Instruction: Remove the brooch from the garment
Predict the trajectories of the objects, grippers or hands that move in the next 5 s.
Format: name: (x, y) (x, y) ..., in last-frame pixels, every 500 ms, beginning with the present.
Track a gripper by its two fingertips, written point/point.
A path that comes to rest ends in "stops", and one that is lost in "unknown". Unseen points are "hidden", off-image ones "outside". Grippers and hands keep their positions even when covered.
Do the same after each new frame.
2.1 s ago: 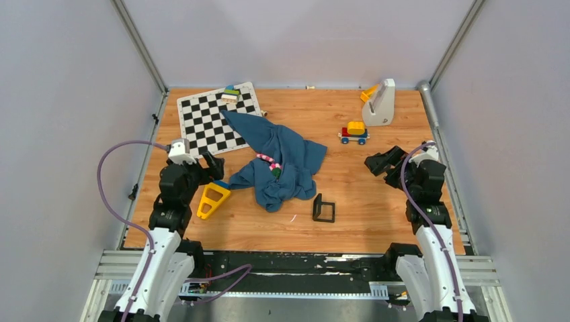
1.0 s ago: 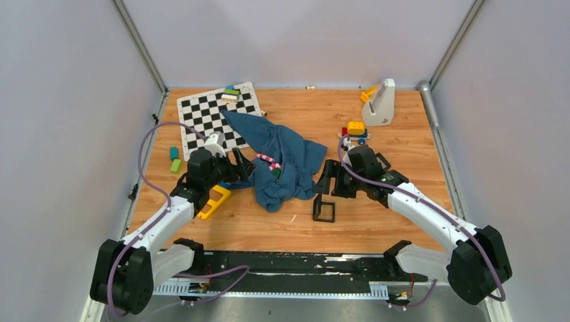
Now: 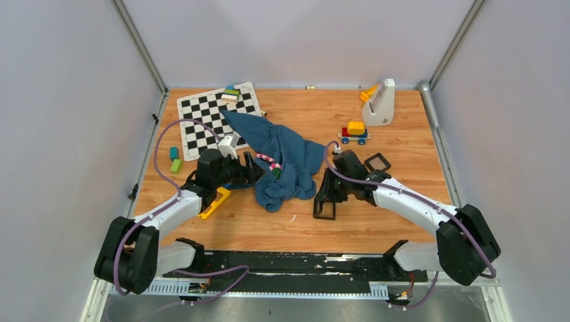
pink flower brooch: (265, 158) (265, 158) (265, 158) (265, 158) (265, 158) (263, 159) (265, 160) (267, 163) (266, 162) (265, 165) (269, 169)
open black display box: (324, 207) (351, 168) (347, 160) (346, 159) (346, 159) (346, 159) hidden (346, 159) stops
robot's left gripper: (249, 170)/(266, 171) (249, 170)/(266, 171) (250, 170)/(266, 171) (247, 170)/(264, 171) (248, 176)/(263, 175) (252, 177)/(252, 177) (237, 166)/(247, 165) (250, 179)/(261, 179) (258, 178)/(259, 178) stops
robot's right gripper: (317, 198)/(320, 199) (348, 155)/(350, 157) (341, 140)/(353, 150) (319, 143)/(338, 149) (285, 165)/(303, 167) (298, 176)/(299, 176) (294, 162)/(295, 161) (310, 202)/(323, 202) (279, 159)/(292, 157) (262, 166)/(274, 160) (263, 162)/(264, 162)

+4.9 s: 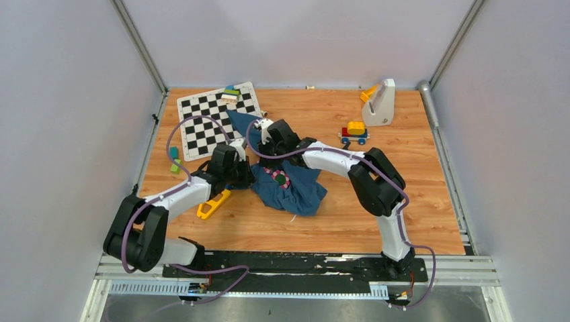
pink flower brooch: (269, 170) (267, 168) (266, 166) (265, 165) (269, 161) (273, 157) (282, 157) (283, 158) (270, 163) (265, 167) (261, 169)
robot's right gripper: (262, 163)/(263, 162) (267, 160)/(268, 160) (268, 165)/(282, 160) (268, 165)/(278, 162) (262, 169)/(268, 167) (270, 164)/(271, 163) (289, 157)/(289, 157) (291, 156)/(292, 157) (273, 168)/(273, 167) (271, 171)/(271, 170) (266, 174)/(266, 173)

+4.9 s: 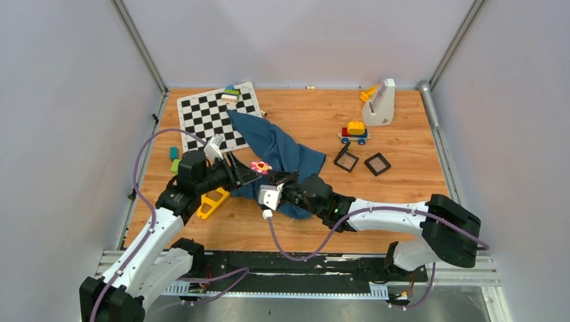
blue garment: (280, 165) (280, 165) (280, 165) (280, 165) (280, 165) (280, 165) (283, 170) (283, 182) (279, 192) stops
pink flower brooch: (261, 167) (261, 178) (256, 181) (254, 164) (255, 168) (255, 169) (255, 172) (264, 169) hidden (286, 159) (288, 158)
pink flower brooch: hidden (281, 179) hidden (278, 178) (278, 181) (278, 182) (278, 187) (275, 191) hidden (265, 166) (265, 166)
robot's left gripper: (254, 177)/(260, 174) (246, 180)/(255, 174) (250, 180)/(250, 180) (249, 163)/(249, 163) (235, 158)/(248, 158) (238, 178)/(255, 174) (247, 197)/(259, 192) (258, 200)/(260, 200) (274, 165)/(274, 165) (269, 148)/(272, 148) (268, 153)/(278, 158)
robot's right gripper: (267, 173)/(267, 172) (264, 183)/(264, 182) (265, 196)/(267, 174) (281, 149)/(292, 137) (285, 159)/(301, 161) (292, 160)/(293, 160) (295, 164)/(296, 164) (294, 183)/(295, 183) (260, 207)/(261, 206) (274, 176)/(286, 172) (294, 167)/(308, 165)

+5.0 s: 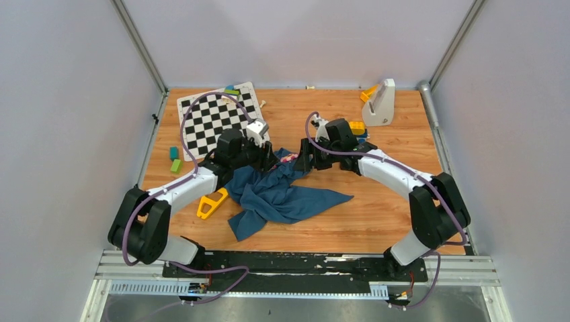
pink flower brooch: (289, 158) (289, 157) (291, 155) (293, 157) (299, 170) (300, 175) (300, 174) (299, 167) stops
pink flower brooch: (265, 166) (265, 166) (266, 167) (268, 171) (271, 177) (273, 179) (273, 179) (275, 178) (273, 180) stops
robot's left gripper: (269, 153)/(279, 159) (279, 152)/(286, 161) (286, 157)/(286, 157) (285, 160)/(285, 160) (294, 173)/(294, 173) (296, 178)/(296, 178) (295, 178)/(295, 178) (293, 167)/(293, 167) stops
robot's right gripper: (295, 167)/(308, 166) (295, 167)/(299, 167) (295, 166)/(296, 166) (300, 171)/(301, 171) (299, 175)/(300, 174) (305, 176)/(309, 176) (309, 179)/(319, 175) (304, 180)/(311, 165) (294, 178)/(298, 163) (291, 172)/(292, 171) (294, 176)/(294, 176)

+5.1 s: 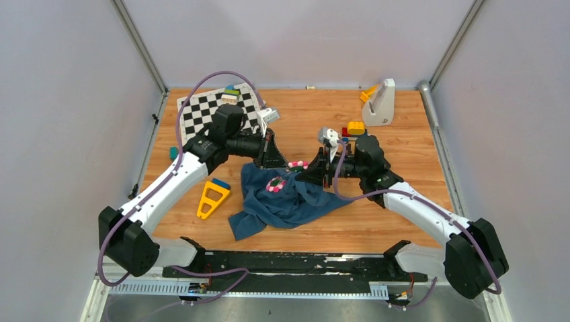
blue garment: (283, 198) (284, 202) (287, 206) (288, 208) stops
pink flower brooch: (297, 165) (297, 167) (299, 170) (299, 173) (300, 174) stops
pink flower brooch: (276, 184) (276, 186) (279, 189) (280, 191) (280, 192) (281, 193) stops
robot's left gripper: (290, 166)/(290, 166) (284, 168)/(292, 178) (279, 166)/(288, 183) (284, 166)/(289, 183) (293, 164)/(295, 178) stops
robot's right gripper: (295, 177)/(295, 176) (295, 178)/(295, 177) (297, 182)/(297, 181) (297, 185)/(298, 184) (297, 187)/(297, 186) (298, 188)/(298, 188) (302, 193)/(305, 186) (305, 191)/(315, 173) (301, 189)/(306, 173) (298, 187)/(301, 175) (298, 184)/(299, 179)

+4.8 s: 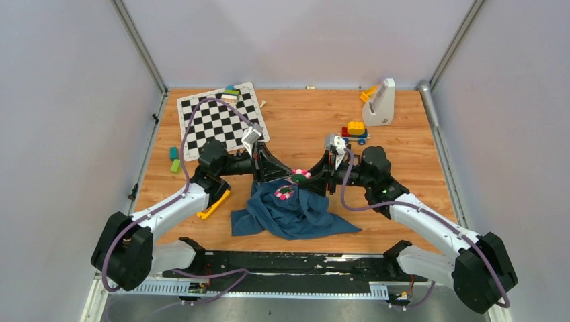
robot's left gripper: (294, 173)/(294, 173) (294, 174)/(294, 174) (295, 176)/(295, 176) (294, 178)/(294, 178) (295, 178)/(295, 178) (296, 177)/(296, 177) (298, 174)/(298, 174) (295, 172)/(296, 179) (290, 174)/(299, 190) stops

